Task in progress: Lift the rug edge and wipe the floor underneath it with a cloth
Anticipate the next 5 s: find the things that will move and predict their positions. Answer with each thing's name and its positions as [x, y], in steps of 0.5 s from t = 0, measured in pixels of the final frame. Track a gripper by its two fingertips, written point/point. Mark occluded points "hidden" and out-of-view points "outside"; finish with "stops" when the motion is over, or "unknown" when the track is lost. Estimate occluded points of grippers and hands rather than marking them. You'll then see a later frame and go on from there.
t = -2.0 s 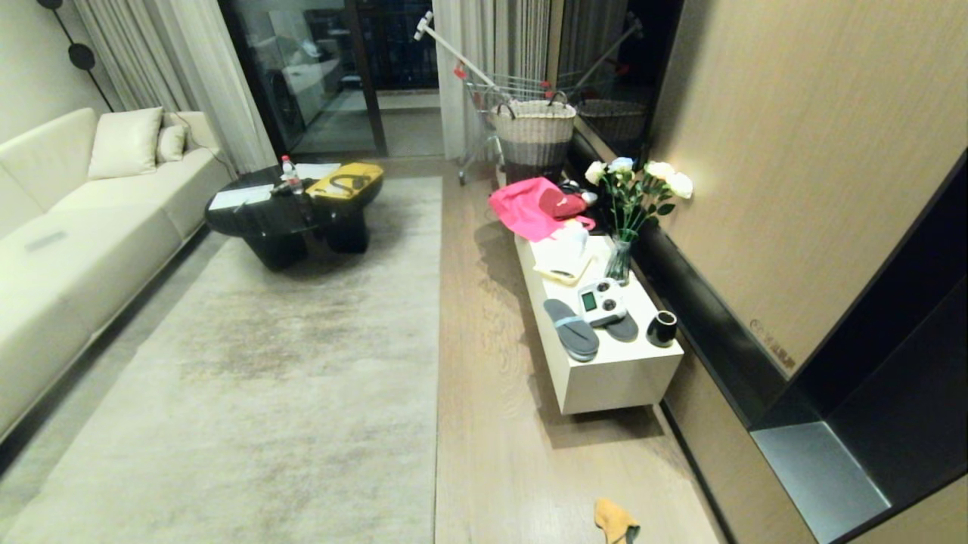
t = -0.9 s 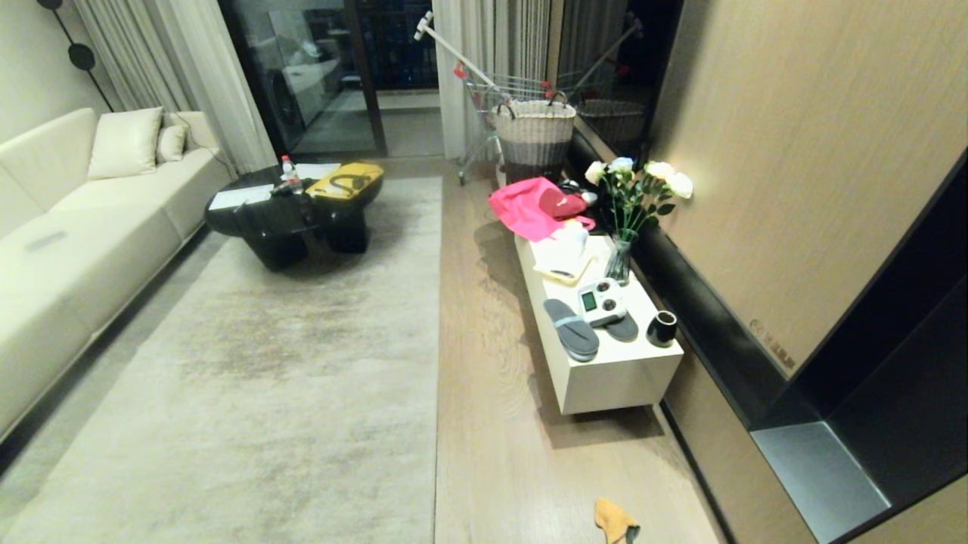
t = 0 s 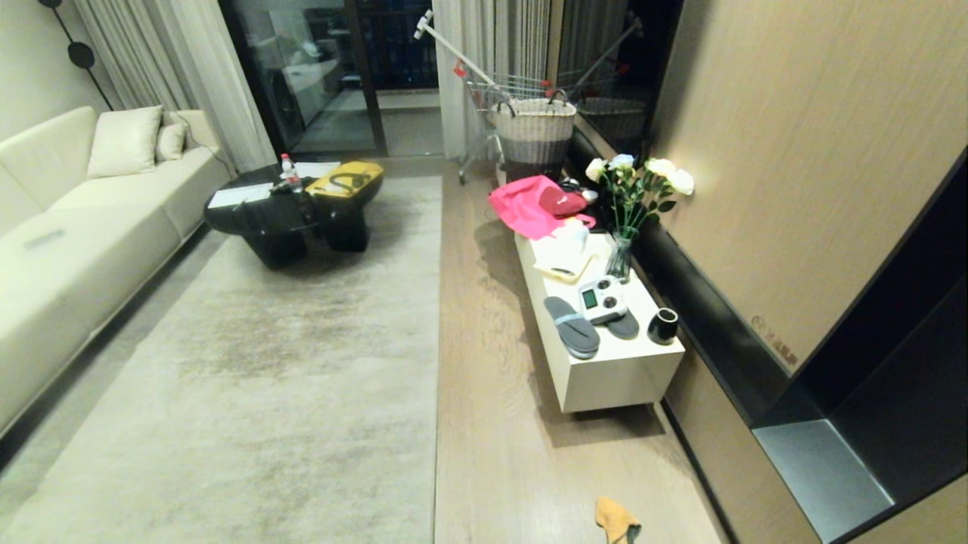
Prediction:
orange and grey cloth: [617, 524] [619, 522] [621, 517] [626, 511] [631, 504] [636, 493] [643, 482] stops

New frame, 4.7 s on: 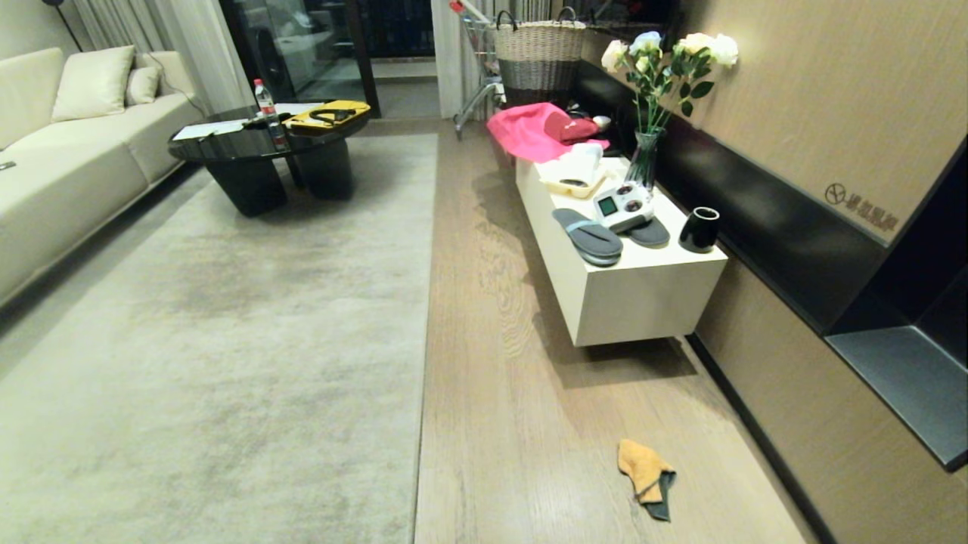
orange and grey cloth: [647, 476] [647, 476] [647, 476] [648, 456] [650, 436] [655, 414] [659, 392] [663, 371] [671, 352] [681, 332] [693, 314]

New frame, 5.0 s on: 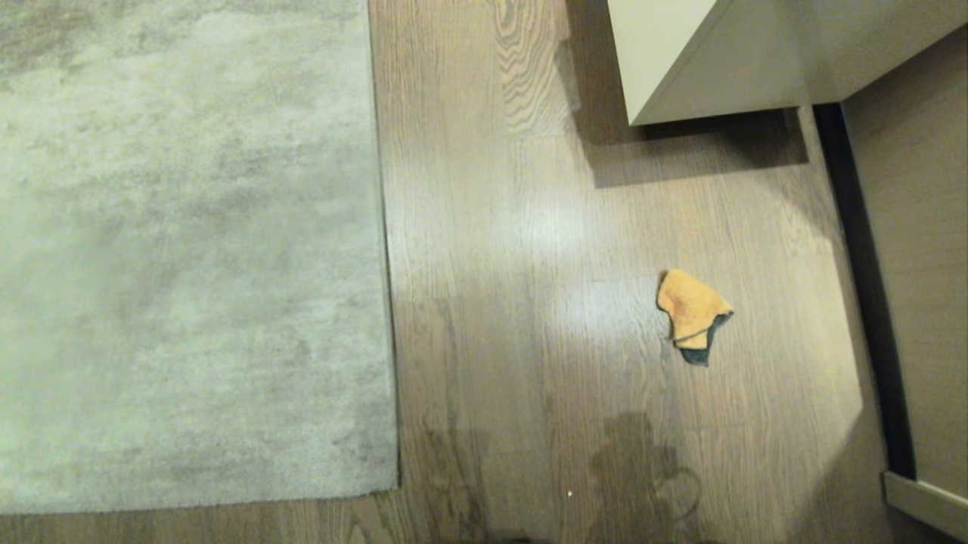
orange and grey cloth: [693, 314] [708, 294] [728, 277] [753, 256] [767, 248] stops

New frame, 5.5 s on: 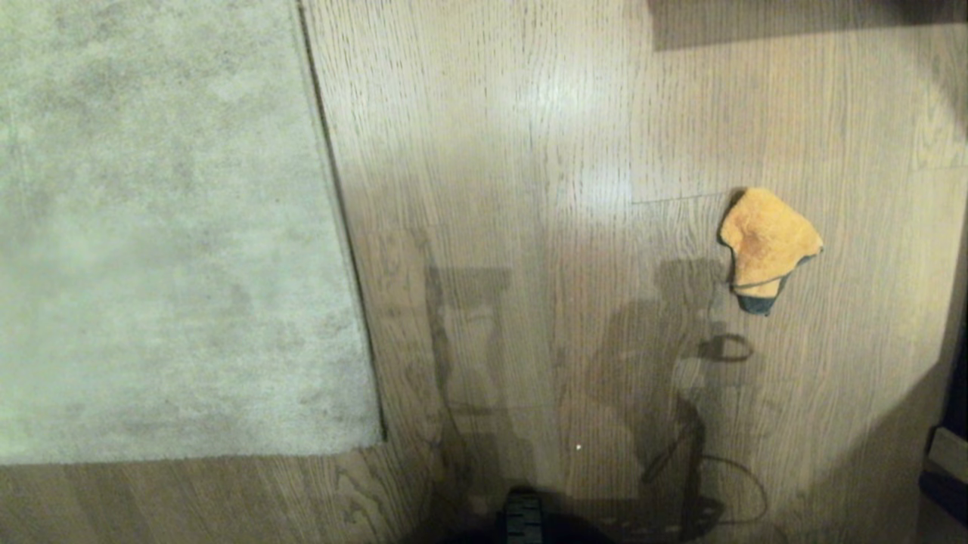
robot's right gripper: [933, 470]/[935, 470] [867, 432]/[918, 423] [821, 401]/[892, 396] [795, 366]/[870, 368] [783, 336]/[858, 344] [771, 322]/[844, 334] [757, 314]/[828, 325] [751, 297]/[823, 308] [748, 263]/[822, 280] [754, 251]/[831, 270] [749, 239]/[823, 258]

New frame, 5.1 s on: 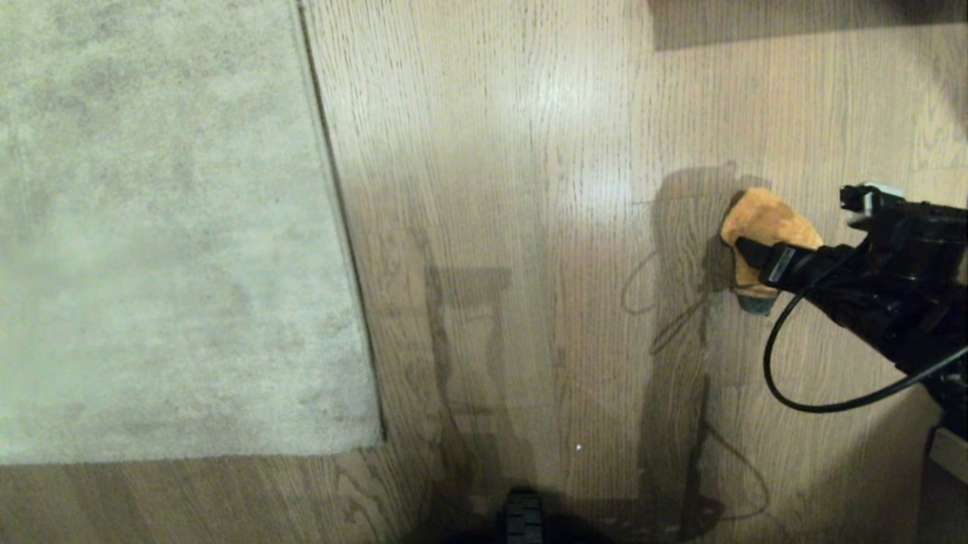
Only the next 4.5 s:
orange and grey cloth: [767, 248] [767, 248] [767, 248] [767, 248] [767, 248] [765, 248] [765, 250] [785, 241] [814, 250] [866, 262]
robot's right gripper: [746, 241]/[819, 259] [734, 240]/[804, 258] [730, 237]/[799, 255] [734, 235]/[804, 253] [735, 234]/[805, 252] [740, 242]/[791, 255] [763, 246]/[774, 249] [784, 233]/[796, 236] [812, 242]/[825, 245] [858, 259]/[873, 263]

